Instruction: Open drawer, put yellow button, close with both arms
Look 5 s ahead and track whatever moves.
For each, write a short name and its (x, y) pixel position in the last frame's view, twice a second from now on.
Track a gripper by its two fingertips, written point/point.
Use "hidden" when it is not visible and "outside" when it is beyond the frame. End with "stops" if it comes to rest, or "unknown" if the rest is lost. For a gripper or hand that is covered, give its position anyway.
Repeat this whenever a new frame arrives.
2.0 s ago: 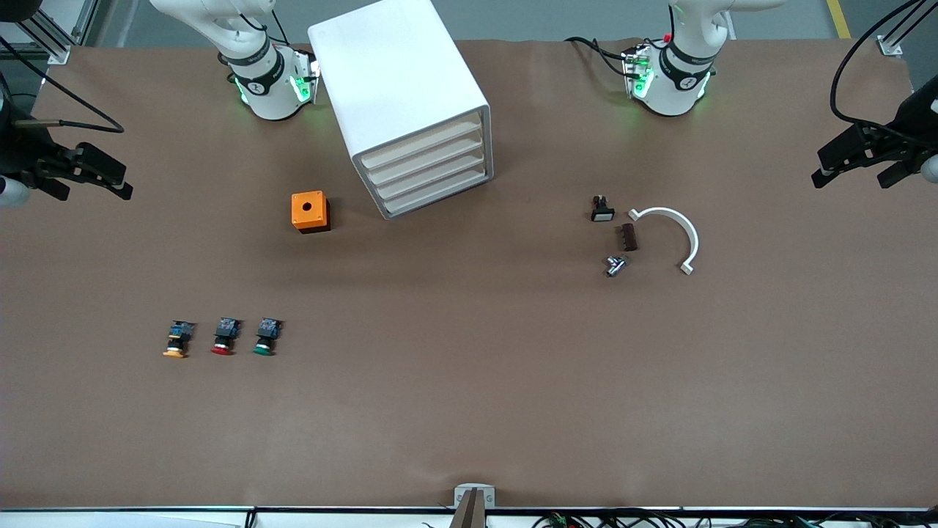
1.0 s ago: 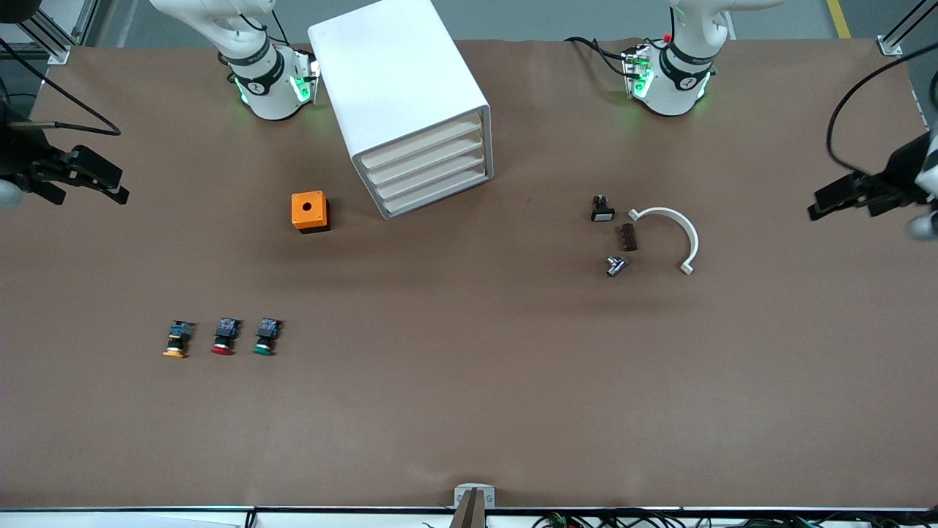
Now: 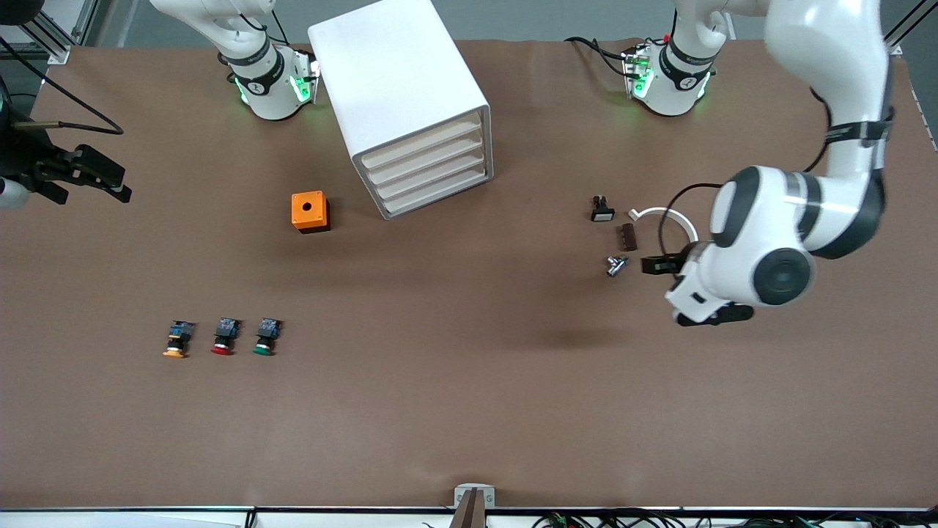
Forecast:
yellow push button: (177, 339) (177, 339) (177, 339) (177, 339) (177, 339) (177, 339) (177, 339) (177, 339) (177, 338) (182, 325) (236, 281)
white drawer: (397, 85) (397, 85) (397, 85) (397, 85) (397, 85) (397, 85) (397, 85) (397, 85) (398, 88) (402, 98) (411, 121)
robot's left gripper: (648, 260)/(693, 254) (570, 238)/(611, 222) (508, 223)/(537, 189) (479, 203)/(492, 164) (457, 178)/(461, 142) (445, 157)/(445, 136) (435, 139)/(435, 120) (431, 126)/(431, 118) (431, 125)/(431, 121) (435, 137)/(435, 133) (450, 163)/(450, 160)
robot's right gripper: (69, 199)/(127, 198) (69, 199)/(128, 197) (68, 199)/(126, 197) (74, 219)/(131, 219) (102, 272)/(152, 274) (137, 314)/(178, 319) (160, 325)/(197, 330) (169, 330)/(202, 333) (181, 332)/(194, 333) (180, 318)/(193, 321) (240, 265)/(252, 274)

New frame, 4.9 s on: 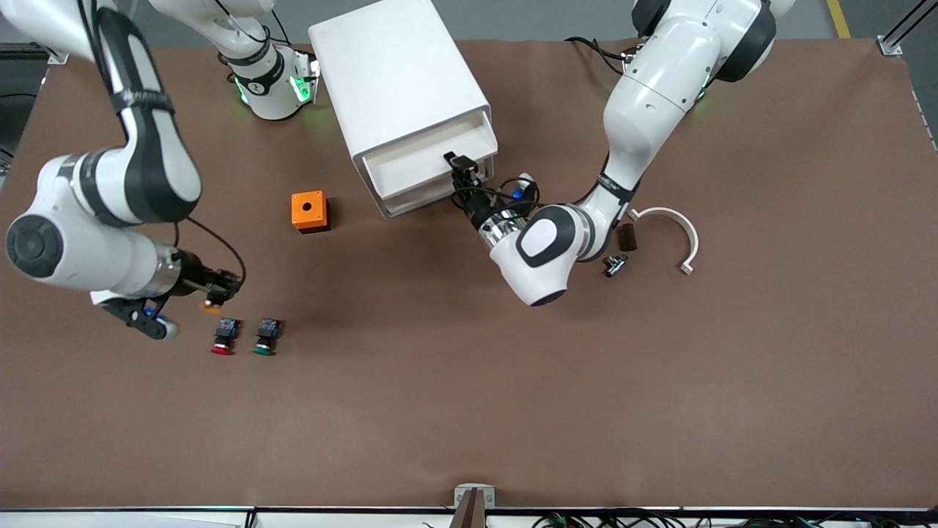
yellow push button: (217, 293) (310, 235) (401, 186) (445, 183) (469, 179) (473, 175) (473, 175) (473, 175) (473, 175) (473, 175) hidden
white drawer: (409, 116) (421, 140) (430, 158) (432, 164) (432, 164) (432, 164) (432, 164) (432, 164) (432, 164) (430, 159) (422, 143)
robot's left gripper: (446, 157)/(446, 153) (463, 182)/(463, 178) (477, 198)/(477, 193) (483, 210)/(485, 196) (483, 232)/(501, 197) (500, 260)/(527, 222) (502, 283)/(532, 251) (492, 293)/(529, 270) (474, 277)/(515, 260) (442, 247)/(484, 232) (426, 230)/(467, 216)
robot's right gripper: (225, 278)/(238, 285) (315, 219)/(326, 231) (414, 174)/(422, 188) (456, 175)/(462, 187) (478, 168)/(486, 183) (448, 172)/(471, 207) (322, 217)/(361, 247) (163, 237)/(214, 249) (102, 236)/(156, 239) (100, 235)/(153, 239) (79, 237)/(135, 242)

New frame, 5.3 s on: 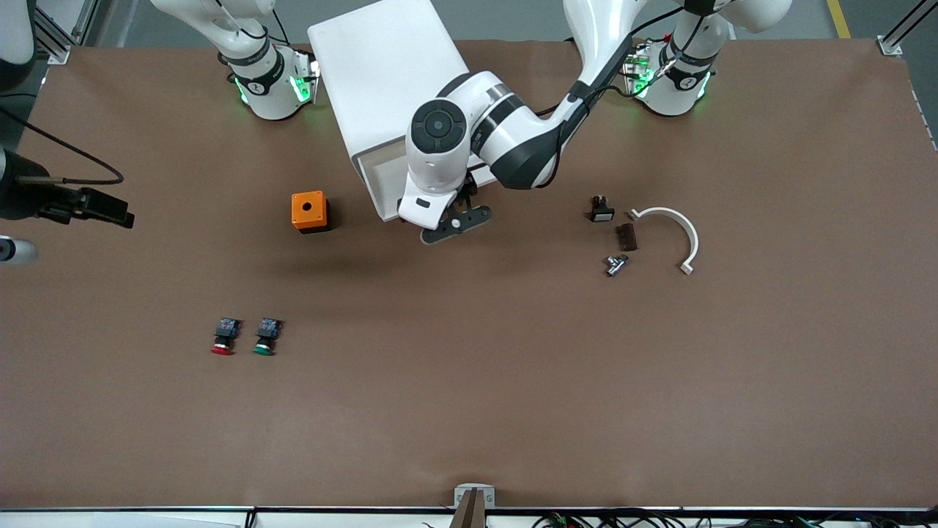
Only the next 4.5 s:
white drawer: (418, 133) (406, 107) (399, 89) stops
robot's left gripper: (415, 217)/(455, 201) (398, 193)/(437, 177) (389, 180)/(426, 163) (383, 174)/(419, 155) (395, 204)/(431, 182) (495, 212)/(539, 188) (721, 185)/(770, 177) (800, 172)/(853, 171) (807, 177)/(862, 175) (817, 204)/(878, 202)
robot's right gripper: (73, 218)/(131, 222) (75, 202)/(133, 206) (71, 194)/(130, 198) (78, 189)/(135, 193) (84, 190)/(142, 193) (91, 190)/(149, 192) (93, 192)/(151, 193) (88, 200)/(147, 201) (80, 203)/(140, 201) (79, 203)/(139, 201)

